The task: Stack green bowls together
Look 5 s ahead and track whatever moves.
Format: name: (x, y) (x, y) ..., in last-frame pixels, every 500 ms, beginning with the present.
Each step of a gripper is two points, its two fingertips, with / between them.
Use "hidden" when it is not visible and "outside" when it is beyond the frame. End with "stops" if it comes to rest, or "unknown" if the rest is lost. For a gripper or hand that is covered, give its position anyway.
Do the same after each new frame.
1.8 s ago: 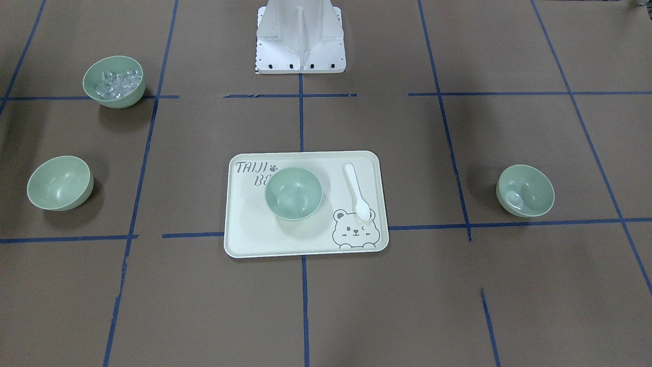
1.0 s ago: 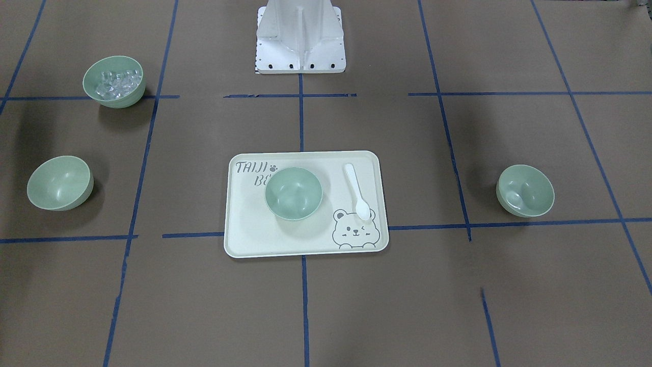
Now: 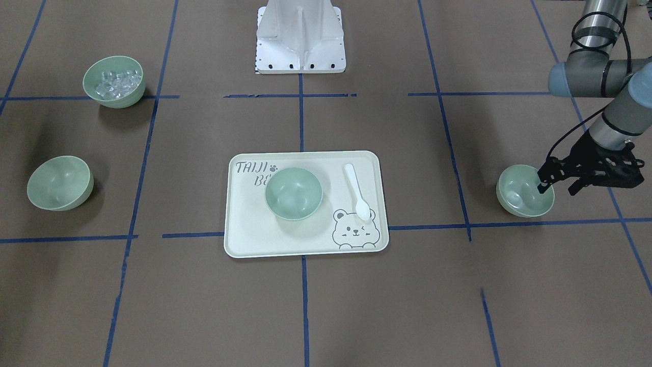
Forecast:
green bowl: (526, 191) (523, 191) (470, 193) (410, 196) (350, 199) (295, 193) (291, 189) stops
robot's left gripper: (576, 191)/(545, 188) (560, 193)/(542, 192) (541, 189)/(540, 189) (478, 196)/(476, 196) (358, 191)/(357, 192) (322, 187)/(320, 187) (319, 182)/(317, 182) (320, 181)/(318, 181) (366, 181)/(335, 181) (531, 197)/(485, 188) outside
robot's right gripper: outside outside outside outside outside outside outside outside outside outside (4, 184)/outside

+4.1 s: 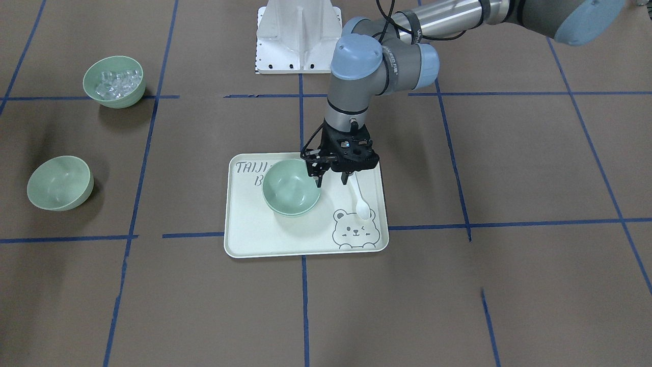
green bowl: (60, 183) (60, 183) (60, 183) (60, 183) (66, 181) (72, 179) (106, 181) (186, 189) (245, 181) (281, 182) (292, 184)
robot's left gripper: (387, 182)/(352, 181) (580, 197)/(531, 187) outside outside outside outside outside outside stops
robot's right gripper: outside outside (6, 184)/outside (26, 182)/outside (48, 182)/(16, 190) (40, 186)/(37, 187) (76, 193)/(74, 194) (165, 195)/(163, 195) (243, 181)/(241, 181) (264, 183)/(262, 183) (262, 188)/(259, 188)

